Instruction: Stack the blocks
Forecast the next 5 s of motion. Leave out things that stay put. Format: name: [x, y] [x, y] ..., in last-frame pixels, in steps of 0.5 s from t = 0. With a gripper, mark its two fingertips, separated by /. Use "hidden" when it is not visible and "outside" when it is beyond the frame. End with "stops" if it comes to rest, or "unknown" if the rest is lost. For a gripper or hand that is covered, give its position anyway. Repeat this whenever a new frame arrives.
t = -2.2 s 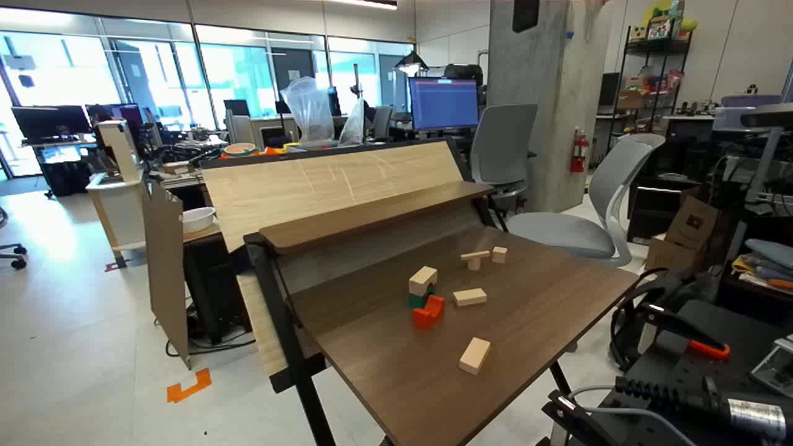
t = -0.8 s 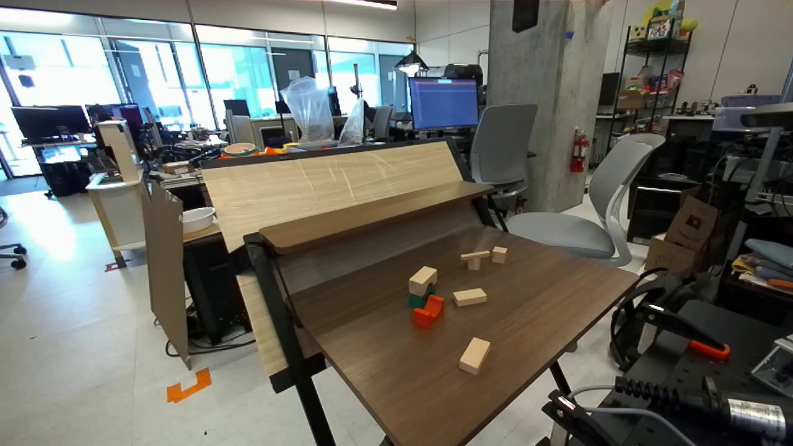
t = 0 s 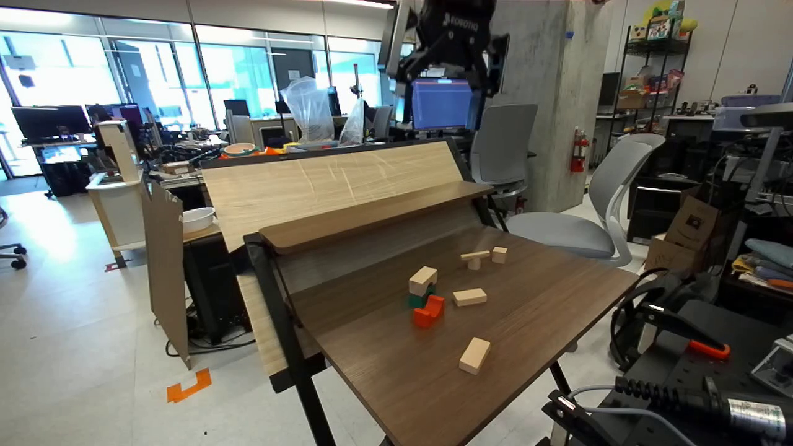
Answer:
red arch block: [428, 312] [428, 312] [428, 312] [428, 312] [428, 312] [428, 312] [428, 312] [425, 312] [411, 307] [405, 301] [404, 280]
gripper: [470, 130]/[407, 125] [480, 195]/[426, 196] [479, 240]/[428, 233] [464, 258]/[415, 248] [466, 267]/[418, 257] [464, 302]/[418, 290] [443, 313]/[402, 297] [434, 320]/[404, 308] [417, 313]/[402, 306] [412, 308]/[397, 302] [418, 288]/[403, 282]

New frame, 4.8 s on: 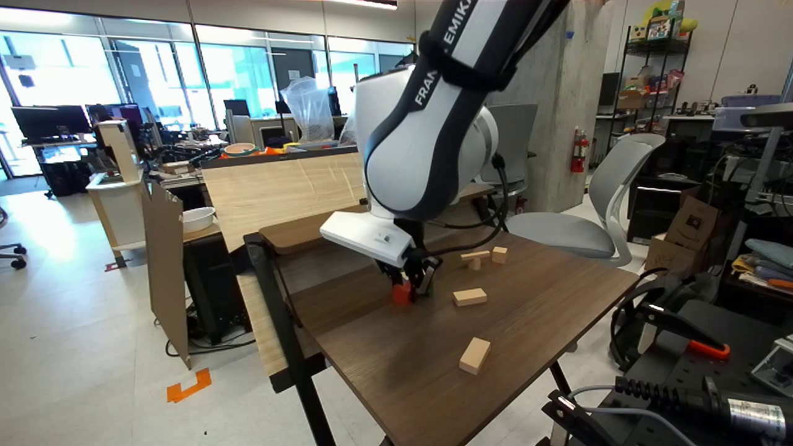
red arch block: [404, 290] [405, 265] [409, 248] [413, 255] [415, 260] [417, 262] stops
gripper: [415, 296]/[400, 290] [415, 273]/[402, 266] [413, 254]/[402, 247] [417, 263]/[407, 256] [419, 266]/[409, 259] [422, 267]/[412, 261] [426, 272]/[416, 265] [421, 271]/[411, 265] [418, 270]/[409, 263] [424, 272]/[405, 260] [421, 265]/[396, 249]

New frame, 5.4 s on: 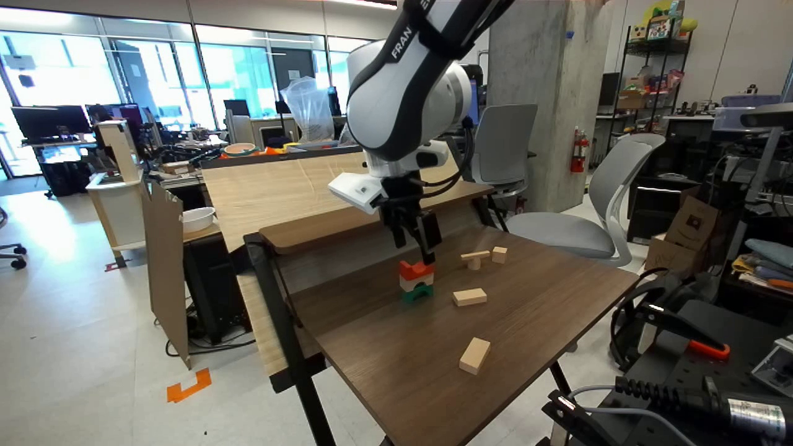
rectangular wooden block: [470, 297] [470, 297] [470, 297] [470, 297] [470, 297] [470, 297] [470, 297] [468, 293] [463, 282] [458, 270] [450, 249]
gripper: [429, 260]/[403, 245] [452, 247]/[425, 230] [474, 258]/[446, 240] [473, 266]/[445, 248] [467, 275]/[445, 255] [469, 283]/[449, 263] [478, 296]/[458, 276] [484, 304]/[465, 284] [477, 300]/[467, 288] [466, 282]/[460, 275] [457, 253]/[451, 246]

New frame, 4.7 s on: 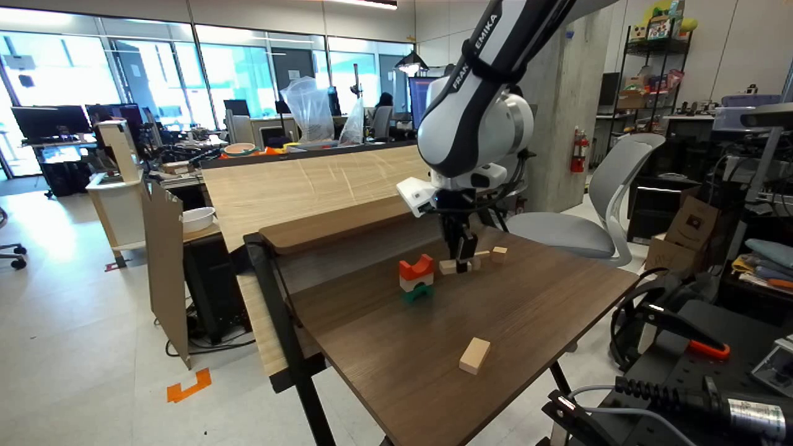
rectangular wooden block: [456, 266] [447, 249] [437, 250] [430, 250] [426, 250] [421, 250] [419, 252] [417, 255] [414, 256] stops
gripper: [462, 270]/[457, 263] [455, 251]/[449, 244] [444, 255]/[438, 248] [439, 250]/[432, 243] [437, 249]/[430, 242] [431, 252]/[424, 244] [427, 254]/[420, 247] [427, 258]/[419, 251] [424, 259]/[416, 251] stops

